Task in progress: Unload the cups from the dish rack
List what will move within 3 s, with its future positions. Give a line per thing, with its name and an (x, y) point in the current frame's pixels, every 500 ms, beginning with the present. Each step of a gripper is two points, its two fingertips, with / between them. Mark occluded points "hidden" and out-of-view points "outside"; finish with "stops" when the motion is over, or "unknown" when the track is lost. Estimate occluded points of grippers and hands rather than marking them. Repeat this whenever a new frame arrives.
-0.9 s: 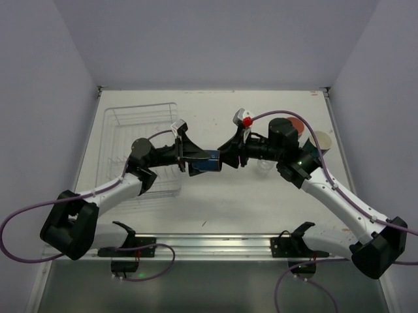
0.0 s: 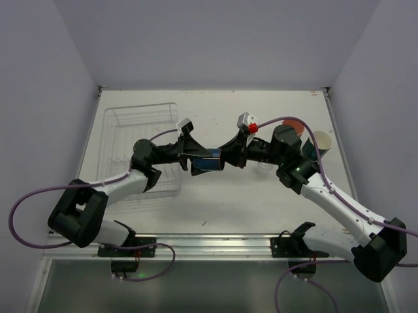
dark blue mug: (209, 160) (207, 169) (227, 174) (241, 178) (243, 182) stops
robot's left gripper: (216, 167)/(213, 155) (219, 169)/(214, 154) (194, 138)/(201, 129) (181, 136)/(194, 131) (176, 139)/(191, 135) (174, 141)/(190, 138) (176, 144)/(192, 143)
robot's right gripper: (212, 155)/(213, 153) (211, 164)/(211, 162) (230, 160)/(231, 159) (250, 178)/(252, 178) (250, 181)/(251, 181) (248, 180)/(252, 179) (243, 170)/(261, 168)

